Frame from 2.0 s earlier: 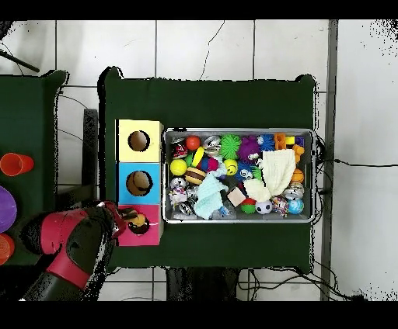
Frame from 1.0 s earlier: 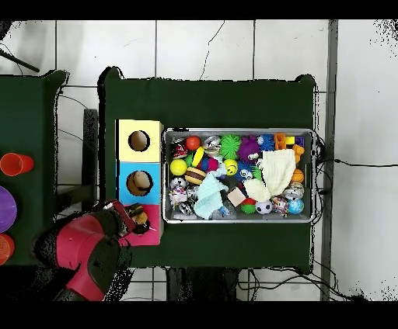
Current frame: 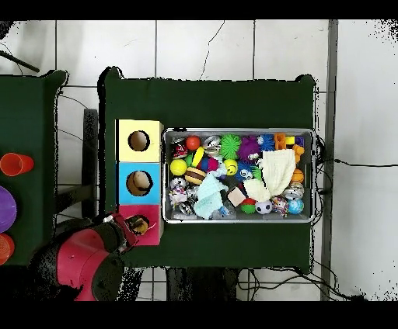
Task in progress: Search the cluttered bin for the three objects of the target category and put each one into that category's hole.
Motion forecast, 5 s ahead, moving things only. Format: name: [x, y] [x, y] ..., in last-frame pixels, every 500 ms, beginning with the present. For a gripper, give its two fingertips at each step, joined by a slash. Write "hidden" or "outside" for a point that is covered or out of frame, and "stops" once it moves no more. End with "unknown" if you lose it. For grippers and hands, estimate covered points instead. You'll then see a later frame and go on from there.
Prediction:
gripper: [143, 219]/[143, 219] [142, 224]/[142, 224] [141, 223]/[141, 223] [136, 215]/[143, 226] [136, 214]/[143, 225] [135, 215]/[143, 226] [137, 222]/[144, 233] [141, 223]/[148, 234] [143, 224]/[148, 232] [145, 228]/[145, 228] [147, 233]/[147, 233]

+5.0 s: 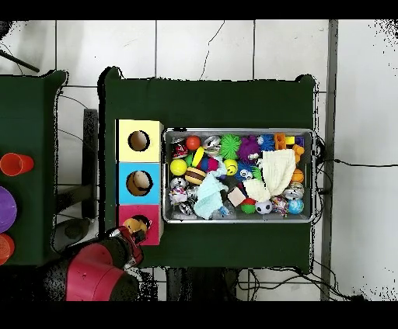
gripper: [147, 233]/[147, 233] [143, 238]/[143, 238] [139, 231]/[139, 231] [134, 226]/[134, 226] [122, 216]/[122, 216] [117, 215]/[117, 215] [125, 221]/[125, 221] [133, 221]/[133, 221] [132, 220]/[132, 220] [133, 218]/[133, 218] [137, 216]/[137, 216]

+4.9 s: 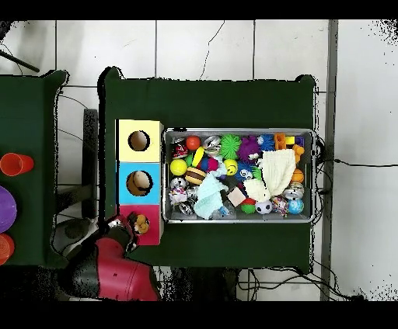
brown plush toy: [141, 224] [141, 224] [142, 224] [140, 225] [140, 225] [140, 224] [146, 221] [152, 221] [143, 223] [138, 225] [138, 225]
three-colour sorting box with holes: [140, 182] [140, 182] [140, 182] [140, 182] [140, 182] [140, 182] [144, 179] [149, 178] [142, 181] [137, 183] [137, 183]
gripper: [137, 216]/[137, 216] [138, 217]/[138, 217] [140, 222]/[140, 222] [146, 228]/[146, 228] [146, 228]/[146, 228] [145, 228]/[145, 228] [153, 226]/[153, 226] [161, 225]/[161, 225] [165, 226]/[165, 227] [169, 225]/[179, 234] [173, 225]/[183, 234]

